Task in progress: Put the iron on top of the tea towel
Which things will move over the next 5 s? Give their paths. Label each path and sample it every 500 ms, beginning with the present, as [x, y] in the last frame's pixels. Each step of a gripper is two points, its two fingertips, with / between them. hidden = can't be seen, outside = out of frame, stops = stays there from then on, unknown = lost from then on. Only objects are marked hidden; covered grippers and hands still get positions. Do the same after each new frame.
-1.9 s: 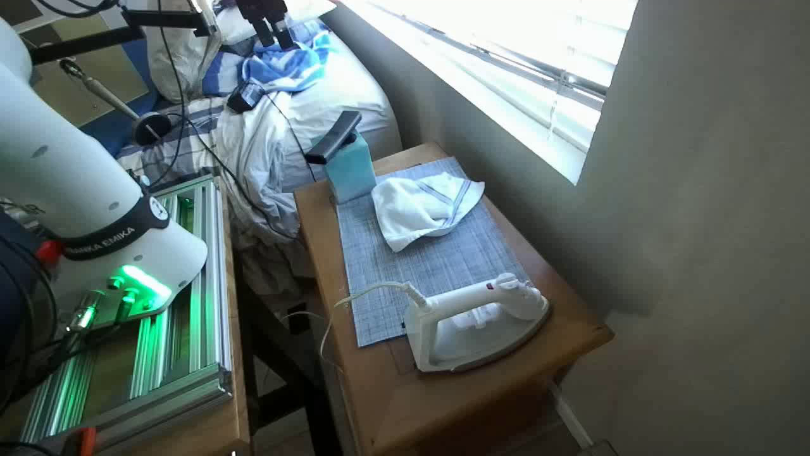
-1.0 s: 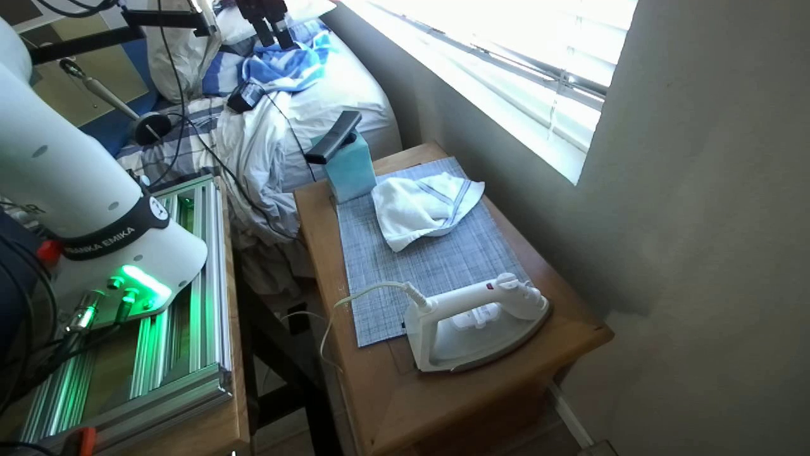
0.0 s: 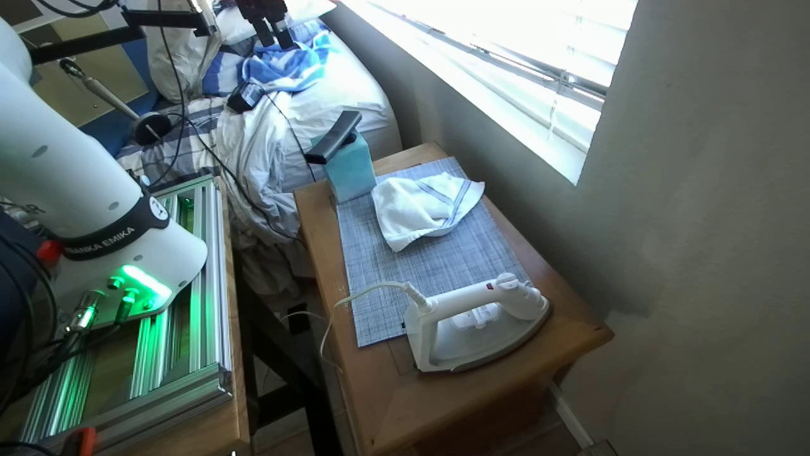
gripper: [288, 47]/[271, 45] [288, 46]/[271, 44] [291, 40]/[268, 35] [293, 27]/[271, 18] [333, 29]/[326, 16] [380, 119]/[377, 98] [384, 183]/[384, 152] [399, 200]/[398, 167] [460, 260]/[450, 218] [476, 286]/[464, 241] [473, 308]/[453, 260]

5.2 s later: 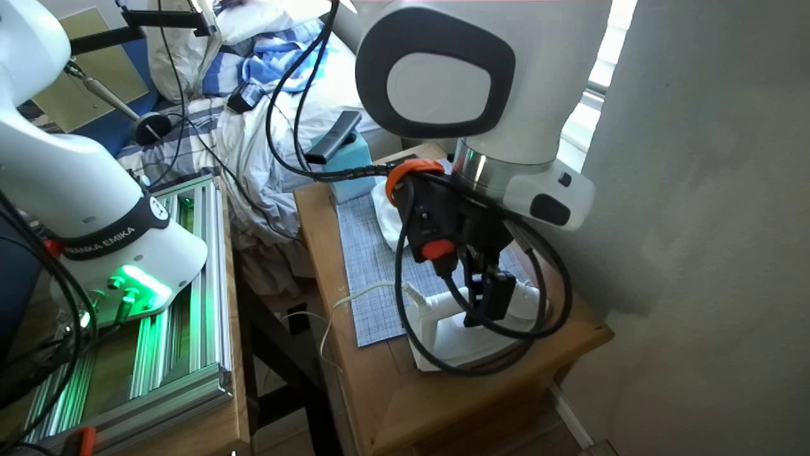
white clothes iron: [473, 326] [473, 326] [473, 326] [473, 326] [474, 325] [474, 322] [469, 314] [440, 297] [421, 272] [413, 237] [407, 199]
gripper: [471, 321]/[449, 271] [464, 317]/[442, 271] [472, 318]/[451, 270] [478, 327]/[456, 278] [469, 320]/[457, 293] [465, 313]/[463, 310] [467, 305]/[467, 305] [443, 289]/[443, 289] [425, 265]/[425, 265] [411, 213]/[411, 213] [404, 177]/[404, 177]

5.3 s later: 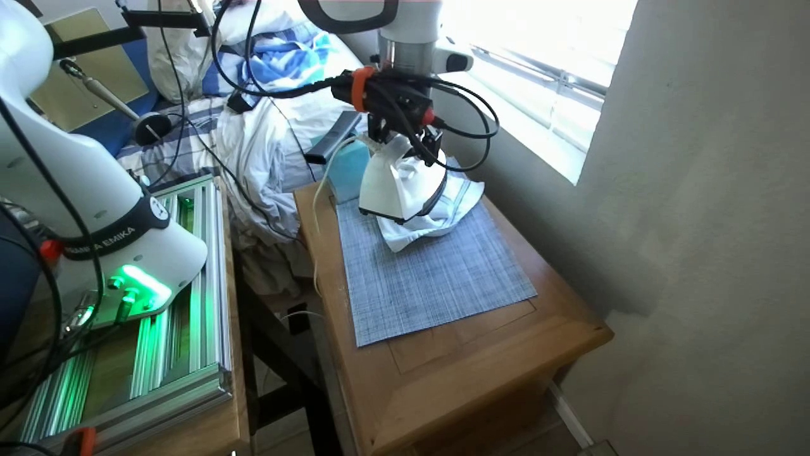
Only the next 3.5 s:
white clothes iron: [404, 179] [405, 180] [407, 181] [406, 186] [402, 196] stops
gripper: [401, 166]/[401, 166] [403, 170]/[403, 170] [407, 172]/[407, 172] [403, 178]/[403, 178] [396, 185]/[396, 185] [406, 191]/[400, 189] [412, 192]/[386, 180] [434, 179]/[398, 163]

